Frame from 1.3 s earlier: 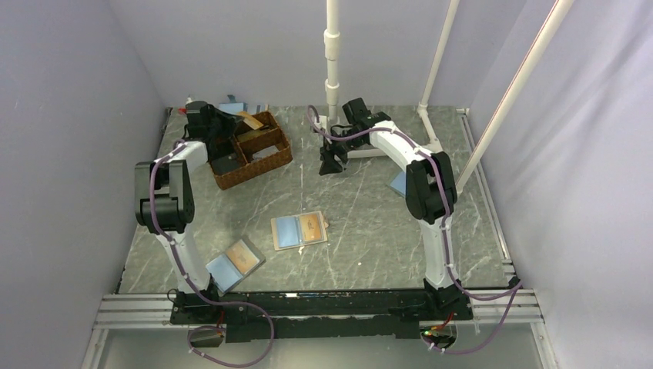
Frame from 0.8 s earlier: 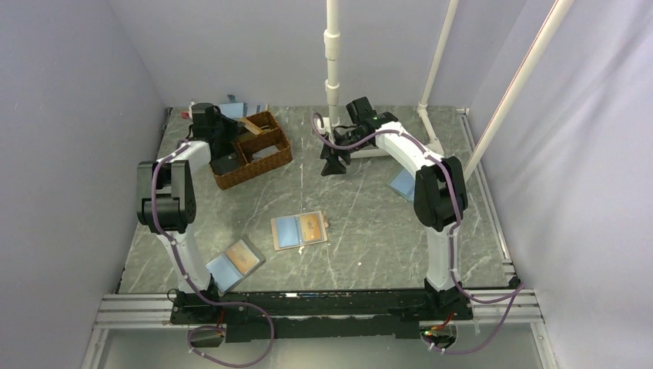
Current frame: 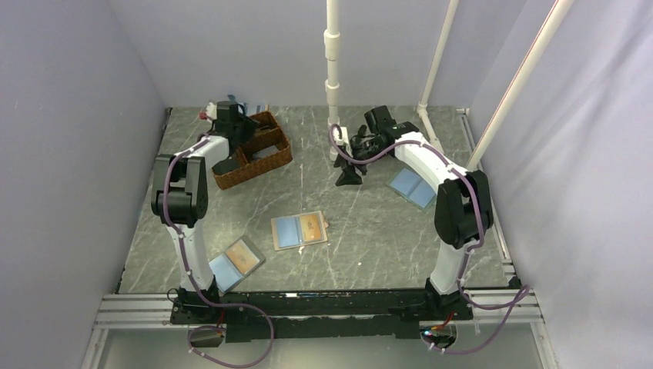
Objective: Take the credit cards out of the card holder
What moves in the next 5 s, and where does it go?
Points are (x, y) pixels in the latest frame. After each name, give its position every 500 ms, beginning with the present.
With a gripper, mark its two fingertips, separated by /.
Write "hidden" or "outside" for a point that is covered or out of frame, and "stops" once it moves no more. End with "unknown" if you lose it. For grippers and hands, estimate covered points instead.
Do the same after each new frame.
left gripper: (256, 132)/(259, 124) (261, 143)/(265, 136) (266, 154)/(270, 147) (271, 165)/(276, 159) (276, 177)/(281, 170) (282, 188)/(287, 182) (287, 199)/(292, 193) (292, 210)/(298, 205) (297, 222)/(303, 216) (302, 233)/(309, 228) (304, 235)/(311, 230)
right gripper: (337, 184)/(361, 182) (335, 189)/(358, 186) (333, 193)/(354, 190) (331, 197)/(351, 194) (329, 201)/(347, 198) (327, 205)/(344, 201) (325, 209)/(341, 205) (324, 213)/(337, 209) (322, 217)/(334, 213) (320, 221)/(330, 216) (320, 222)/(330, 217)

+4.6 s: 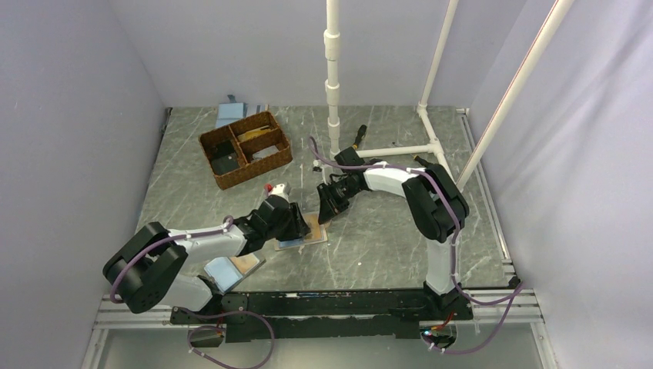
left gripper: (303, 235)/(310, 230) (304, 235)/(312, 230) (305, 235)/(313, 229) (306, 234)/(314, 229) (308, 234)/(316, 229) (309, 234)/(317, 228) (310, 233)/(318, 228) (311, 233)/(320, 227) stops

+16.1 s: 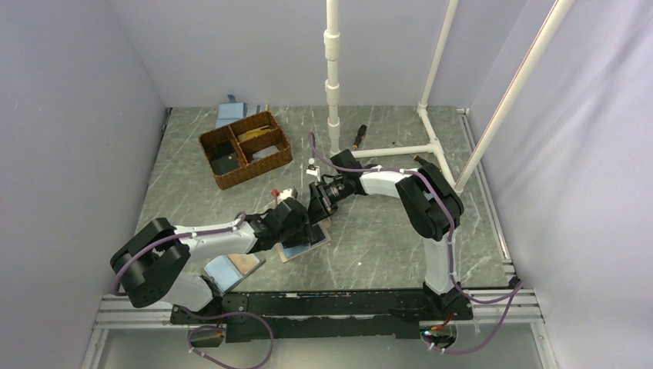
tan card holder with snap tab: (303, 239) (302, 240) (297, 239) (293, 239) (289, 239) (287, 240) (287, 237) (293, 218) (305, 212) stops
left gripper: (308, 245)/(314, 240) (305, 245)/(310, 240) (297, 243)/(302, 237) (292, 243)/(297, 237) (287, 243)/(292, 238) (283, 244)/(286, 241) (278, 241)/(281, 238) (288, 225)/(290, 222) (299, 221)/(300, 218) (300, 218)/(302, 215) (304, 218)/(306, 215)
right gripper: (311, 223)/(320, 219) (306, 226)/(314, 223) (305, 235)/(311, 234) (306, 236)/(311, 236) (306, 236)/(310, 236) (306, 236)/(310, 236) (306, 234)/(310, 235) (311, 227)/(315, 228) (313, 219)/(317, 219) (313, 215)/(317, 215) (315, 212)/(319, 212)

